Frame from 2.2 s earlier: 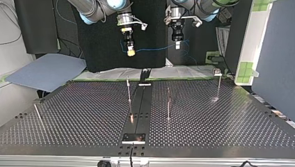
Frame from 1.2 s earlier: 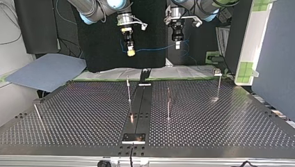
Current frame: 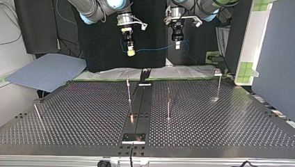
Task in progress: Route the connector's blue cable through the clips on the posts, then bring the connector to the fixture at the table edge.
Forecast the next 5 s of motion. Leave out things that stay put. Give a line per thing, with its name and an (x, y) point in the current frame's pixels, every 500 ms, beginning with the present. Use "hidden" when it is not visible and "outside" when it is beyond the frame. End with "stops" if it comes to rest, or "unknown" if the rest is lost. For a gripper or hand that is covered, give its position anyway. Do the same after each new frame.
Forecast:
blue cable with connector: (164, 48) (164, 48) (164, 48) (164, 46) (164, 46) (164, 45) (165, 50) (163, 61) (162, 67) (163, 71) (165, 78)
robot's left gripper: (178, 48) (178, 48) (178, 48) (176, 44) (176, 44) (176, 44) (175, 50) (176, 62) (182, 68) (185, 71) (191, 82)
robot's right gripper: (132, 53) (132, 53) (132, 53) (132, 53) (133, 54) (133, 51) (134, 52) (131, 58) (123, 73) (125, 76) (126, 79)

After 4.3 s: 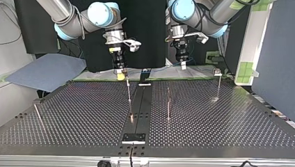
blue cable with connector: (163, 69) (164, 75) (165, 81) (165, 84) (165, 86) (165, 87) (165, 88) (167, 87) (167, 87) stops
robot's left gripper: (184, 69) (188, 77) (192, 85) (192, 91) (189, 93) (189, 99) (188, 96) (191, 92) (193, 96) (190, 96) (190, 101)
robot's right gripper: (123, 76) (126, 78) (126, 82) (123, 87) (119, 89) (119, 90) (122, 89) (125, 87) (125, 87) (123, 88) (121, 89)

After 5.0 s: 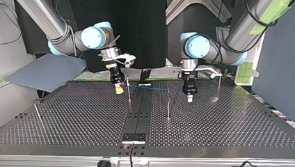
blue cable with connector: (166, 89) (165, 94) (164, 96) stops
robot's left gripper: (190, 101) (185, 104) (187, 111) (187, 112) (187, 118) (188, 115) (187, 112) (189, 111) (192, 108) (183, 96) (183, 96)
robot's right gripper: (121, 89) (118, 91) (116, 95) (116, 102) (116, 108) (115, 108) (116, 107) stops

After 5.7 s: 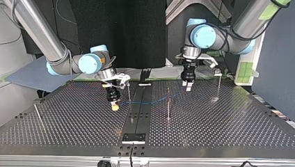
robot's left gripper: (187, 88) (186, 86) (182, 85) (182, 86) (182, 86) (177, 85) (177, 84) (176, 84) (166, 85) (155, 81) (152, 86)
robot's right gripper: (117, 106) (117, 105) (118, 105) (119, 105) (119, 104) (120, 104) (120, 103) (121, 103) stops

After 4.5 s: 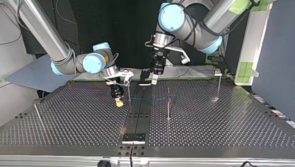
blue cable with connector: (165, 97) (165, 97) (165, 97) (165, 97) (165, 96) (165, 96) (165, 96) (166, 96) (166, 94) (165, 92) (165, 90)
robot's left gripper: (155, 81) (152, 86) (158, 89) (151, 91) (151, 97) (154, 100) (155, 103) (159, 106) (161, 106) (161, 104) (156, 96)

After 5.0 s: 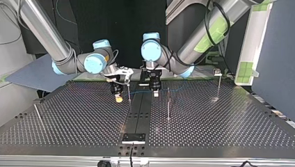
blue cable with connector: (165, 90) (163, 88) (162, 84) (161, 82) (160, 81) (159, 79) (158, 79) (157, 80) (155, 79) (153, 80) (152, 81)
robot's left gripper: (156, 96) (153, 90) (150, 86) (150, 81) (150, 78) (148, 75) (150, 77) (149, 77) (147, 77) (144, 80) (142, 80)
robot's right gripper: (121, 97) (119, 92) (118, 85) (117, 79) (117, 74) (113, 74) (109, 74) (107, 77) (106, 78) (100, 79) (97, 80)

